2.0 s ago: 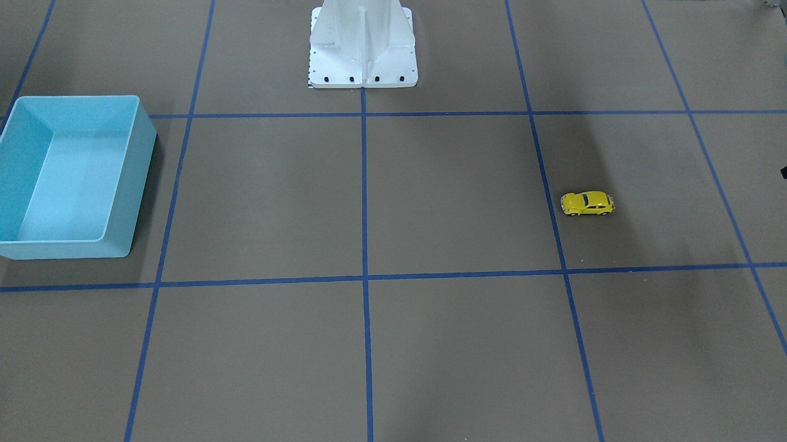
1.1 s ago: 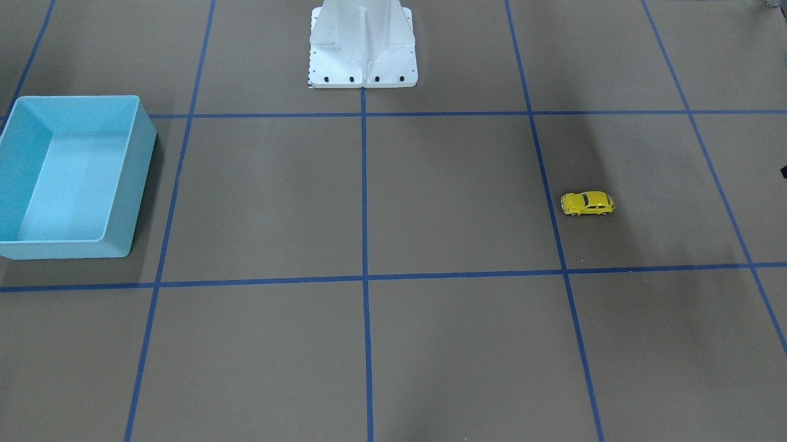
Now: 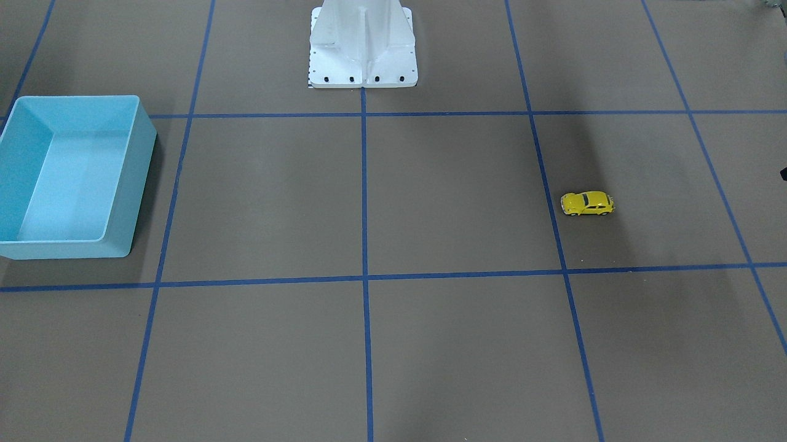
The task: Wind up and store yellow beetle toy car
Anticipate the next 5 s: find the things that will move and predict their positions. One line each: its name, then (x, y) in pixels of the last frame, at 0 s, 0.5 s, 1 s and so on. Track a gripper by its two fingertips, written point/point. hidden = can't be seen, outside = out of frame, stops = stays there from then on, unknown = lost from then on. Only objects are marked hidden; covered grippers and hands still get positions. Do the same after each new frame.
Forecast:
robot's left gripper: outside/(780, 179) (785, 192)/(739, 175) (699, 194)/(659, 164) (660, 189)/(629, 153) (627, 187)/(612, 149) (619, 199)/(609, 161) (619, 208)/(608, 169) (619, 219)/(607, 181) (601, 220)/(592, 184) (595, 219)/(588, 183) (594, 217)/(587, 186)

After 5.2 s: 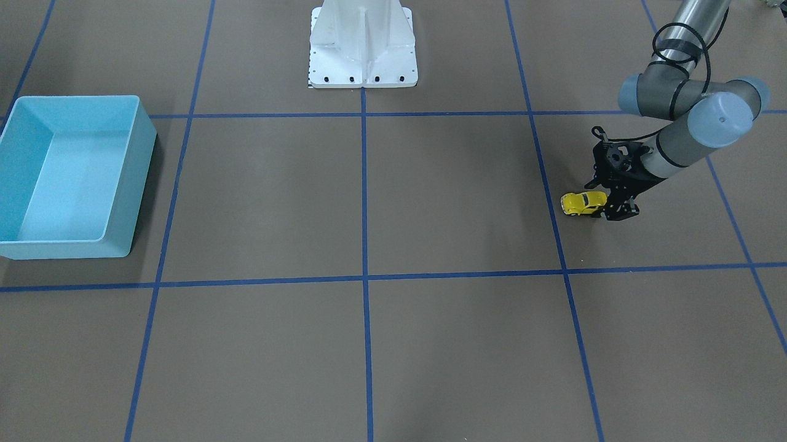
yellow beetle toy car: (587, 203) (587, 200) (585, 197) (579, 194) (577, 193) (575, 192) (578, 191) (583, 189) (589, 188) (595, 187) (601, 187)
robot's left gripper: (593, 216)/(586, 188) (589, 211)/(586, 194) (591, 209)/(587, 191) (581, 205)/(577, 187) (574, 205)/(571, 187) (576, 204)/(573, 187) (578, 203)/(575, 186) (583, 201)/(580, 184) (592, 198)/(589, 181) (599, 197)/(596, 181) (605, 197)/(601, 180)

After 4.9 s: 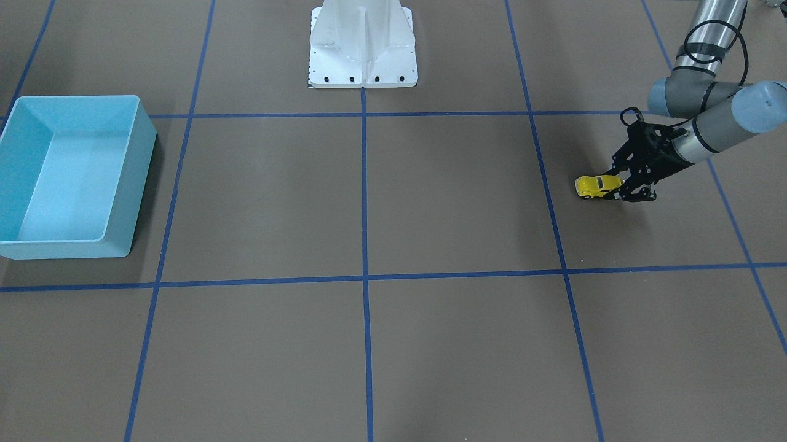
robot's left gripper: (603, 197)/(600, 180) (608, 198)/(604, 181) (620, 201)/(613, 169) (624, 201)/(615, 167) (628, 204)/(618, 170) (630, 206)/(618, 171) (625, 205)/(613, 171) (614, 204)/(605, 169) (606, 200)/(598, 165) (604, 195)/(599, 175) (614, 197)/(609, 180)

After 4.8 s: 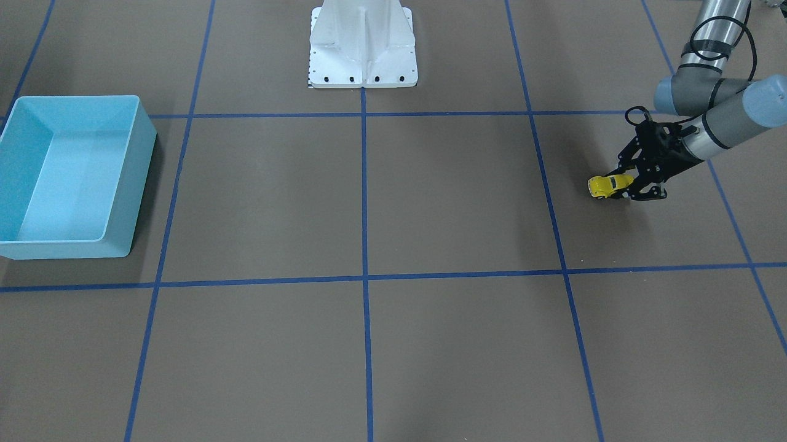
yellow beetle toy car: (612, 185) (601, 185) (571, 187) (543, 190) (516, 194) (507, 195) (517, 193) (529, 192) (538, 192) (546, 192) (555, 192)
robot's left gripper: (610, 197)/(605, 180) (611, 196)/(606, 179) (568, 198)/(563, 181) (513, 205)/(511, 188) (499, 207)/(498, 189) (506, 205)/(505, 188) (514, 205)/(512, 188) (528, 201)/(526, 184) (542, 200)/(540, 183) (548, 202)/(546, 185) (552, 203)/(549, 186)

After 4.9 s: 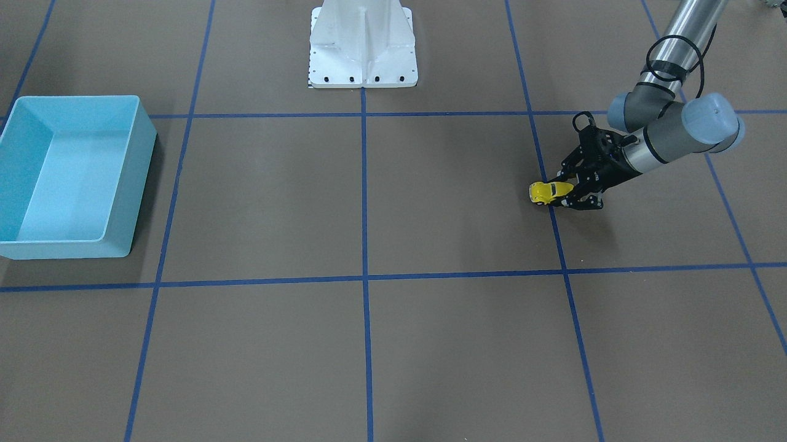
yellow beetle toy car: (553, 193) (560, 191) (567, 189) (573, 188) (575, 187) (558, 187) (482, 190) (406, 192) (382, 193) (378, 193) (374, 193)
robot's left gripper: (551, 203)/(548, 186) (555, 203)/(552, 185) (564, 200)/(561, 183) (573, 198)/(570, 181) (581, 196)/(577, 180) (592, 204)/(583, 171) (595, 205)/(586, 171) (610, 213)/(596, 178) (650, 217)/(625, 180) (757, 203)/(716, 179) outside

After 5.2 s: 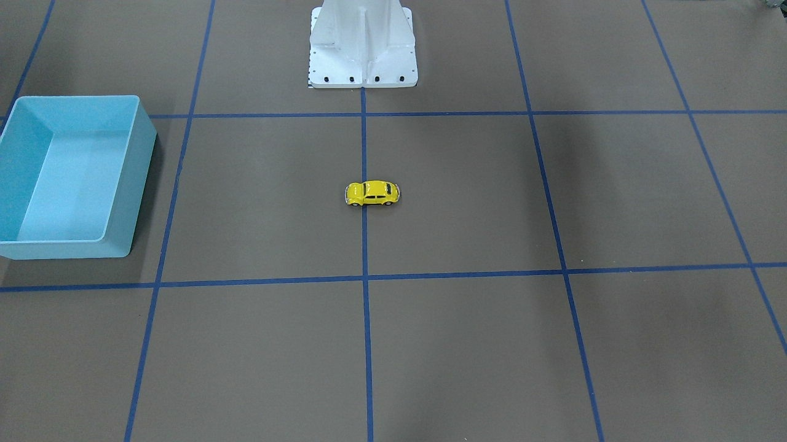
robot's right gripper: outside outside outside (25, 223)/outside (123, 212)/(69, 250) (204, 171)/(164, 217) (249, 172)/(224, 219) (294, 175)/(282, 218) (348, 186)/(345, 226) (362, 178)/(367, 212) (354, 171)/(362, 205)

